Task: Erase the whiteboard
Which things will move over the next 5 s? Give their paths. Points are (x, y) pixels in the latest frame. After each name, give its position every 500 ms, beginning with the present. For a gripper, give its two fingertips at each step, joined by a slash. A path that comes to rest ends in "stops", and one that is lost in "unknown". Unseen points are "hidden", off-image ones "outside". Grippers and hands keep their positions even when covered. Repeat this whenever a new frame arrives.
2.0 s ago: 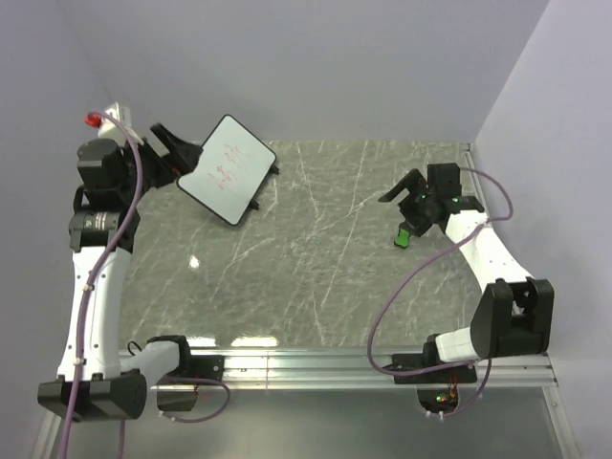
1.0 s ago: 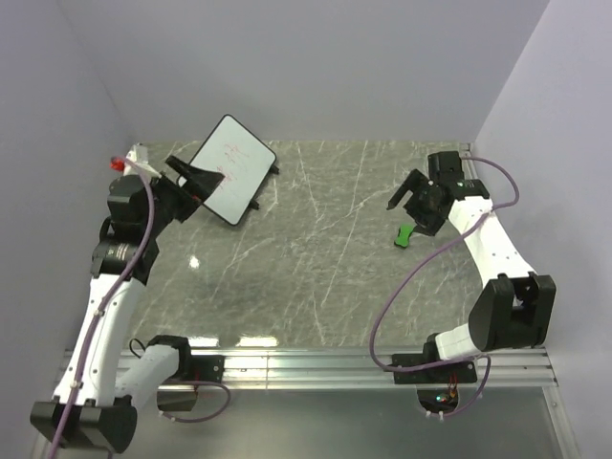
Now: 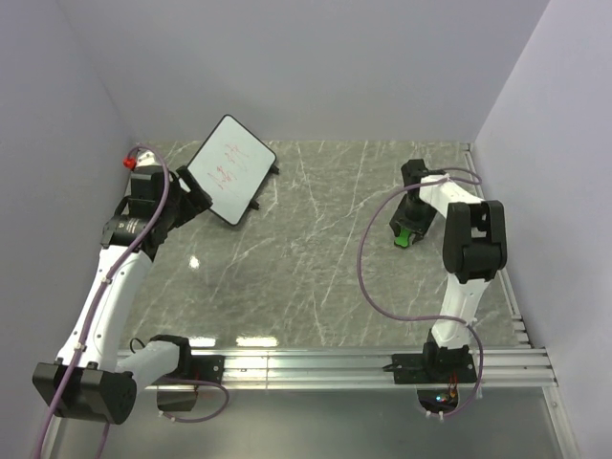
green eraser: (404, 235) (404, 235) (406, 237) (383, 216) (345, 180) (310, 192) (310, 195) (308, 195) (295, 190) (261, 197) (250, 196)
robot's left gripper: (183, 213)/(209, 197) (181, 214)/(207, 197) (181, 214)/(207, 198) (169, 217)/(196, 200) (173, 214)/(195, 198) (169, 195)/(178, 183) (174, 171)/(182, 163) (186, 176)/(194, 169) (206, 168)/(206, 168) (210, 181)/(210, 181) (213, 191)/(214, 190)
robot's right gripper: (398, 235)/(414, 242) (401, 232)/(414, 238) (405, 235)/(411, 237) (402, 236)/(408, 238) (346, 175)/(352, 178) (306, 183)/(311, 186) (309, 192)/(314, 195) (309, 190)/(314, 192) (294, 185)/(300, 187) (256, 193)/(261, 195) (248, 190)/(253, 192)

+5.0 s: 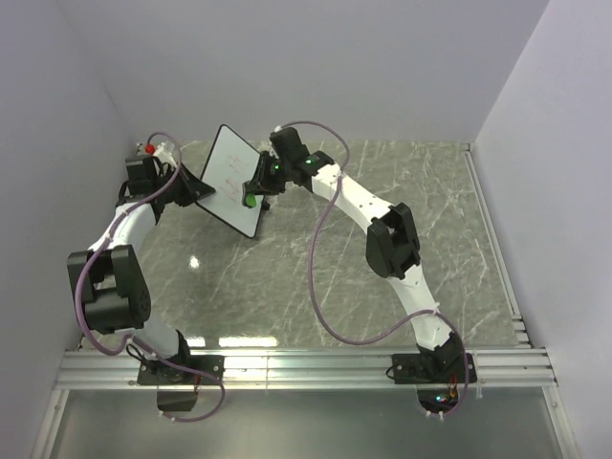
black-framed whiteboard: (234, 181) (237, 184) (245, 188) (254, 195) (255, 196) (256, 184) (268, 194) (273, 207) (270, 206) (276, 209) (291, 234)
green eraser: (249, 196) (249, 187) (242, 200) (246, 211) (266, 218) (265, 206) (256, 193) (270, 205) (289, 213) (279, 196) (280, 199)
robot's left gripper: (213, 190)/(214, 190) (212, 195)/(213, 195) (223, 201)/(224, 200) (231, 203)/(232, 203) (232, 200)/(233, 200) (230, 185)/(230, 185) (243, 197)/(243, 197) (249, 212)/(249, 211) (248, 211)/(248, 211) (256, 213)/(257, 213) (263, 232)/(264, 231)
robot's right gripper: (248, 190)/(254, 192) (249, 177)/(255, 178) (235, 200)/(241, 201) (238, 204)/(244, 204) (267, 220)/(273, 220) (255, 192)/(262, 193) (250, 186)/(256, 187) (276, 208)/(282, 209) (290, 217)/(296, 218) (259, 175)/(265, 176) (269, 192)/(275, 193)

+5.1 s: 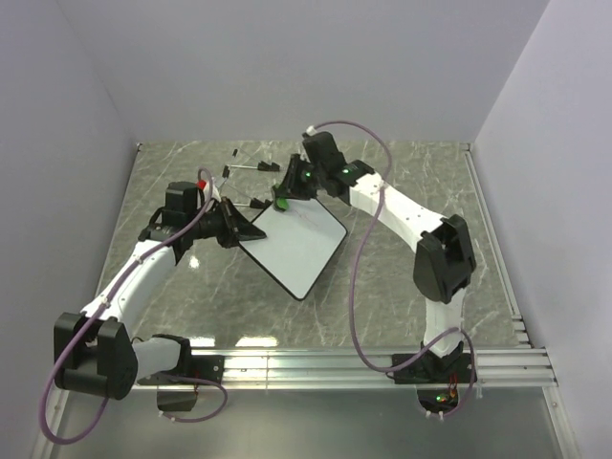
black-framed whiteboard: (295, 240) (287, 236) (284, 224) (276, 201) (256, 168) (237, 157) (241, 167) stops
green eraser: (280, 200) (304, 217) (312, 219) (328, 217) (355, 217) (362, 228) (362, 229) hidden hidden hidden (362, 229)
robot's left gripper: (264, 233)/(265, 233) (261, 229)/(261, 229) (259, 224)/(259, 224) (253, 191)/(254, 191) (226, 176)/(227, 176) (215, 160)/(216, 160) (223, 170)/(223, 170) (226, 176)/(234, 173) (197, 173)/(223, 163) (168, 192)/(197, 178) (179, 204)/(207, 190)
robot's right gripper: (279, 194)/(284, 196) (302, 212)/(308, 214) (314, 224)/(319, 226) (322, 203)/(328, 205) (342, 219)/(371, 228) (347, 238)/(378, 244) (347, 239)/(377, 245) (345, 236)/(375, 242) (341, 233)/(371, 239) (332, 199)/(361, 207) (324, 185)/(351, 195)

